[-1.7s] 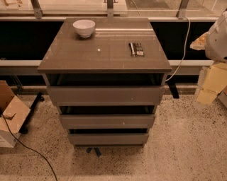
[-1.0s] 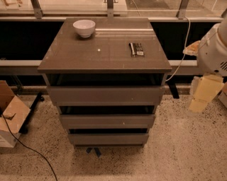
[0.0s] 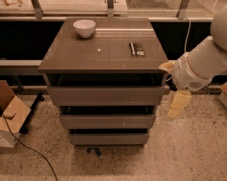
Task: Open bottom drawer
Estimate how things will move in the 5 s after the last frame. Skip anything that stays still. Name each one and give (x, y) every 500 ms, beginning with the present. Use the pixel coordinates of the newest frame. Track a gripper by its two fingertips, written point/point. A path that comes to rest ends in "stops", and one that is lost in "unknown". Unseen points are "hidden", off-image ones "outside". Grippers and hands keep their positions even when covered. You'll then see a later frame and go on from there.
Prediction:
robot gripper with yellow fingers: (160, 67)/(170, 118) (157, 72)/(165, 121) (153, 78)/(160, 124) (150, 84)/(155, 129) (148, 93)/(151, 137) (146, 101)/(147, 144) (143, 107)/(144, 148) (141, 112)/(142, 151) (140, 118)/(142, 153) (139, 121)/(140, 156) (139, 124)/(139, 158)

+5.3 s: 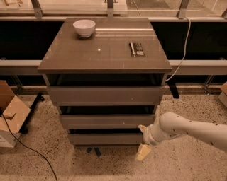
robot gripper with yellow fingers: (139, 126)/(138, 160) (138, 129)/(137, 162) (138, 132)/(136, 163) (138, 134)/(135, 164) (138, 135)/(135, 163) (138, 134)/(135, 161) (138, 133)/(133, 160) (137, 132)/(131, 158) (135, 130)/(129, 157) (133, 130)/(127, 155) (133, 130)/(127, 154)

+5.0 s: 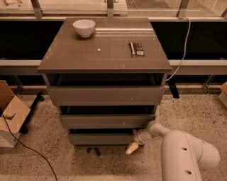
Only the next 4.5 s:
grey drawer: (108, 137) (108, 138) (108, 140) (108, 142) (108, 144) (108, 145) (108, 149) (108, 151) stops
robot gripper with yellow fingers: (133, 130)/(127, 154) (132, 131)/(126, 148) (131, 134)/(128, 145) (130, 138)/(128, 146) (130, 144)/(128, 152) (130, 145)/(128, 153) (129, 152)/(127, 163) (132, 148)/(128, 169) (134, 151)/(129, 174) (136, 155)/(130, 179)

